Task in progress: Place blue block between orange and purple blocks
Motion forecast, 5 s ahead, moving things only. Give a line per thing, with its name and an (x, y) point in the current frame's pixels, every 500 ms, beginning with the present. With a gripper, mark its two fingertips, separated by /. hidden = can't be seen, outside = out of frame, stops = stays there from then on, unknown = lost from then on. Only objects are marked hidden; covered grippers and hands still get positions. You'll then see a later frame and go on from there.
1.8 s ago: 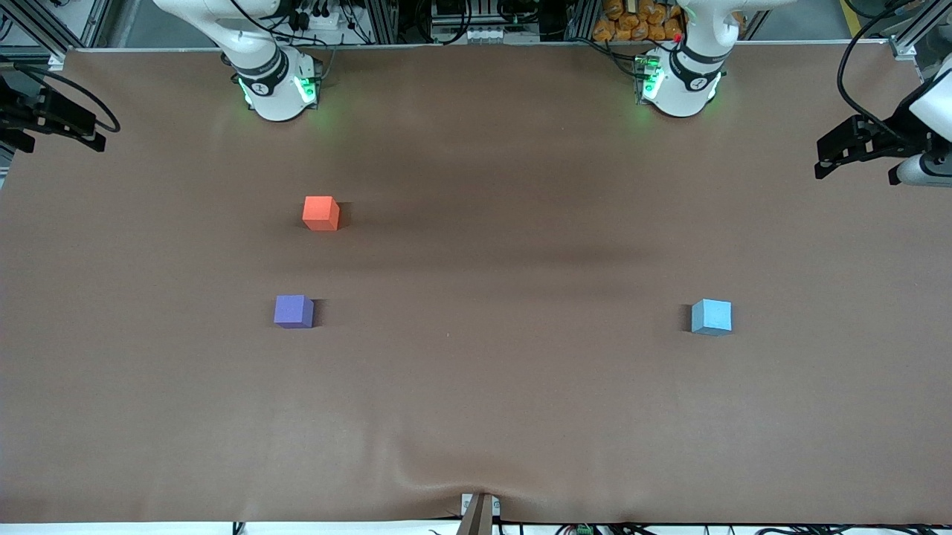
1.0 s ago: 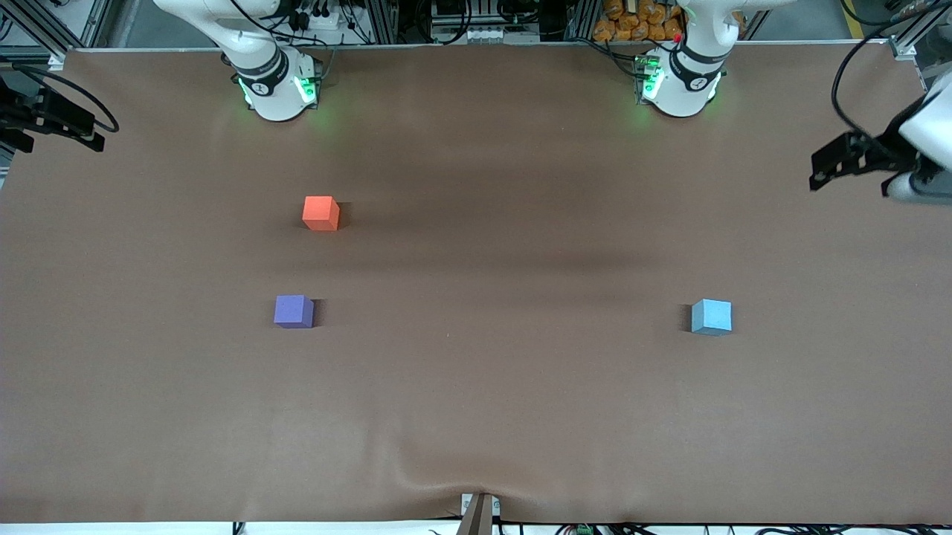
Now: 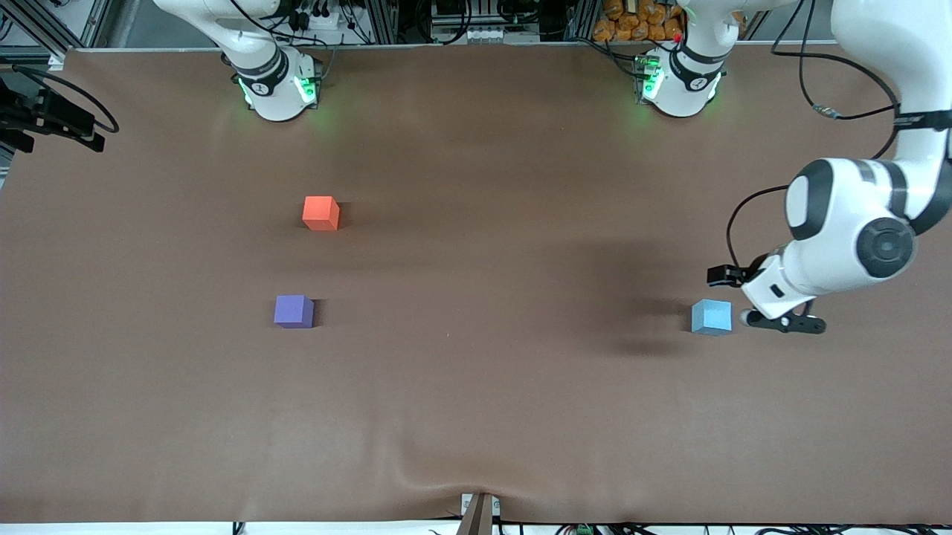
light blue block: (711, 317) (711, 317) (711, 317) (707, 314) (689, 306) (674, 299) hidden hidden (463, 241) stops
robot's left gripper: (713, 282)/(757, 287) (706, 289)/(749, 293) (698, 310)/(739, 313) (692, 317)/(726, 320) (713, 316)/(738, 318) (641, 292)/(668, 295) (499, 247)/(524, 250) (451, 241)/(473, 241) (443, 239)/(475, 239) (462, 247)/(507, 245) (618, 285)/(672, 274)
robot's right gripper: (35, 146)/(101, 146) (35, 146)/(101, 145) (32, 146)/(98, 146) (32, 146)/(98, 146) (32, 146)/(98, 146) (32, 146)/(97, 146) (30, 146)/(96, 146) (30, 146)/(95, 146) (33, 149)/(98, 149) (56, 165)/(118, 164) (130, 208)/(186, 202)

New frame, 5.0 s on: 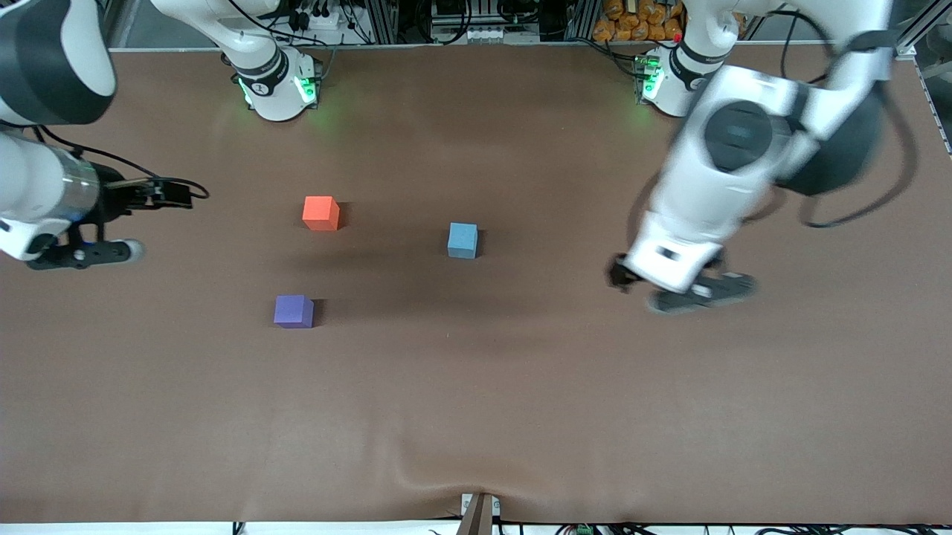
light blue block: (463, 241) (463, 241) (463, 241) (463, 241) (463, 241) (463, 241) hidden hidden hidden (309, 263) (308, 263)
robot's left gripper: (625, 287)/(679, 276) (717, 256)/(776, 252) (795, 204)/(860, 210) (792, 193)/(857, 201) (773, 197)/(836, 201) (759, 202)/(820, 200) (776, 197)/(838, 200) (774, 202)/(835, 203) (804, 196)/(867, 195) (839, 186)/(902, 183) (803, 180)/(867, 184)
robot's right gripper: (133, 208)/(189, 202) (259, 234)/(305, 238) (389, 232)/(431, 239) (421, 238)/(461, 244) (439, 241)/(477, 248) (444, 246)/(466, 250) (388, 243)/(412, 247) (294, 268)/(317, 269) stops

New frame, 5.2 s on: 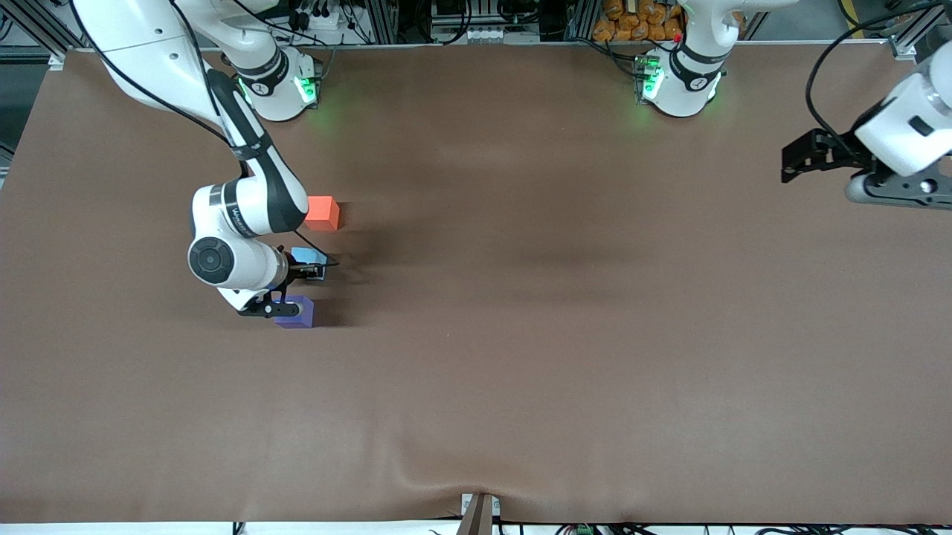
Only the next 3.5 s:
robot's left gripper: (786, 177)/(850, 183) (780, 165)/(845, 172) (804, 167)/(868, 170) (803, 167)/(868, 170) (805, 171)/(871, 175) (804, 177)/(870, 182) stops
robot's right gripper: (290, 272)/(313, 272) (278, 270)/(317, 270) (233, 269)/(282, 267) (151, 250)/(207, 249) (91, 184)/(153, 183) (87, 159)/(147, 159) (47, 158)/(112, 157) (45, 152)/(111, 151)

